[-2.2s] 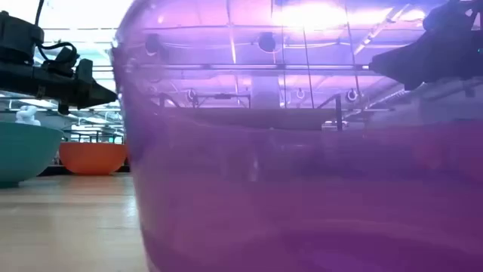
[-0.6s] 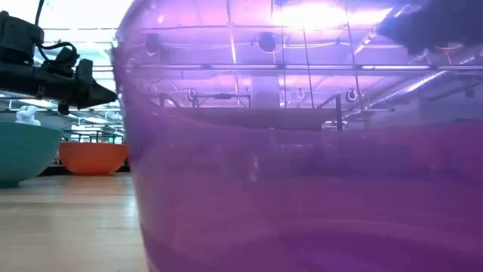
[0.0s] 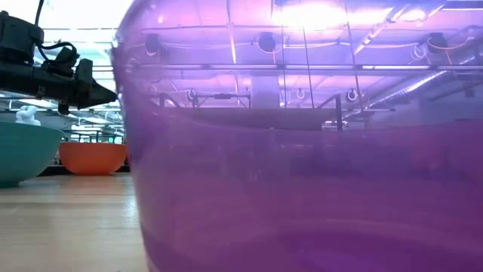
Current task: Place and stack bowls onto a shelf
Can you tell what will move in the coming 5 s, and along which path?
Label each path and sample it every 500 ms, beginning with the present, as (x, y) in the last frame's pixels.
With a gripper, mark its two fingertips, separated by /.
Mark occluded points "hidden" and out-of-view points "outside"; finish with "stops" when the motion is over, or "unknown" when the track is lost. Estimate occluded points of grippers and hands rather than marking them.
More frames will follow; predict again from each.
orange bowl: (445, 150) (445, 150) (445, 150) (445, 150) (445, 150) (445, 150) (448, 144) (378, 85) (288, 17) (277, 45) (286, 85)
robot's right gripper: outside outside (415, 61)/(404, 62) (455, 72)/(440, 77) (468, 119)/(451, 120) (479, 143)/(462, 143) (448, 144)/(448, 144) (341, 69)/(341, 69) (296, 11)/(296, 11) (286, 42)/(286, 42) (295, 80)/(295, 80)

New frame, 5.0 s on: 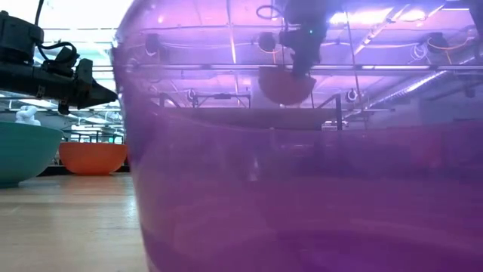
orange bowl: (286, 85) (293, 96) stops
robot's left gripper: (118, 101)/(121, 99) (118, 101)/(121, 99) (118, 101)/(121, 99) (118, 101)/(121, 99) (118, 101)/(121, 99) (125, 63)/(124, 57) (101, 49)/(101, 43) (66, 79)/(69, 73) (10, 96)/(15, 91) (35, 114)/(38, 111) (61, 128)/(69, 125)
robot's right gripper: (295, 80)/(295, 80) (302, 91)/(302, 91) (302, 91)/(302, 91) (300, 80)/(300, 80) (305, 25)/(304, 26) outside outside/(349, 1) outside/(358, 2) stops

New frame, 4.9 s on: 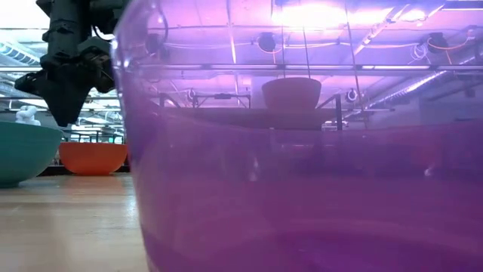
teal bowl: (11, 153) (10, 154) (11, 152) (13, 150) (7, 153) (4, 153) (4, 153) (4, 154) (29, 133) (72, 99) (115, 64)
robot's left gripper: (64, 126)/(72, 123) (54, 128)/(64, 126) (45, 143)/(56, 142) (59, 141)/(71, 138) (90, 114)/(101, 110) (21, 114)/(34, 114) (2, 123)/(17, 123) outside/(12, 129) (1, 148)/(13, 150) (12, 150)/(12, 151) (132, 72)/(132, 72)

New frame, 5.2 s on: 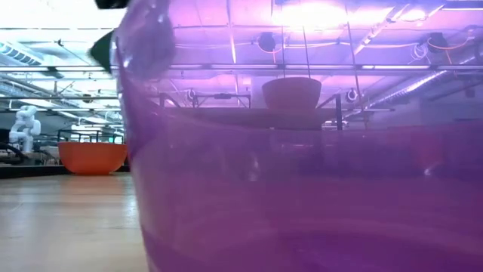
teal bowl: (132, 50) (180, 43) (227, 36) (246, 27) (248, 20) (253, 24) (257, 29) (260, 25) (267, 21) (268, 21) (272, 20)
robot's left gripper: (166, 37)/(166, 36) (218, 7)/(218, 6) (251, 15)/(251, 15) outside outside outside outside outside outside outside outside
robot's right gripper: outside/(358, 1) outside outside (325, 3)/(323, 4) (298, 14)/(296, 14) outside (298, 13)/(293, 14) (305, 1)/(299, 3) outside (313, 5)/(312, 5) (301, 23)/(301, 23)

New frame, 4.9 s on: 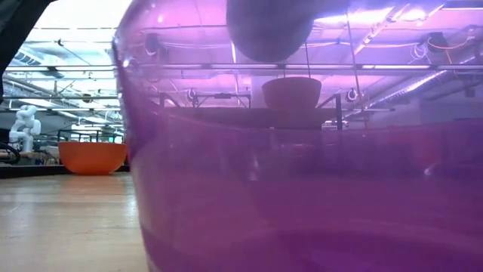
teal bowl: (270, 20) (278, 23) (287, 28) (299, 47) (295, 67) (295, 74) stops
robot's right gripper: (305, 17)/(305, 17) (291, 37)/(291, 37) (298, 24)/(298, 24) (307, 41)/(307, 41) (305, 67)/(305, 67) (307, 69)/(307, 69) (304, 67)/(301, 68) (333, 41)/(331, 42) (362, 54)/(364, 55) (372, 100)/(372, 100) (379, 121)/(377, 121)

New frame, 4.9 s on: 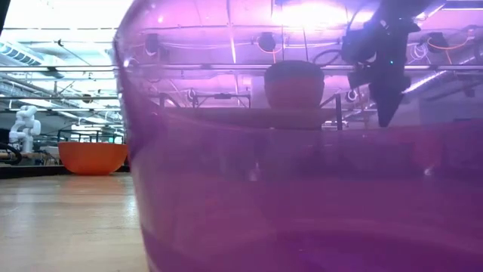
dark green bowl: (361, 157) (361, 157) (361, 157) (361, 157) (361, 157) (364, 152) (373, 114) (357, 32) (324, 27) (302, 47) (300, 66)
robot's right gripper: (381, 120)/(380, 120) (377, 126)/(377, 126) (374, 131)/(374, 131) (375, 139)/(375, 139) (371, 146)/(371, 145) (373, 143)/(373, 143) (376, 103)/(376, 103) (354, 12)/(354, 12) (324, 8)/(324, 8) (313, 34)/(313, 34) (310, 57)/(310, 57)

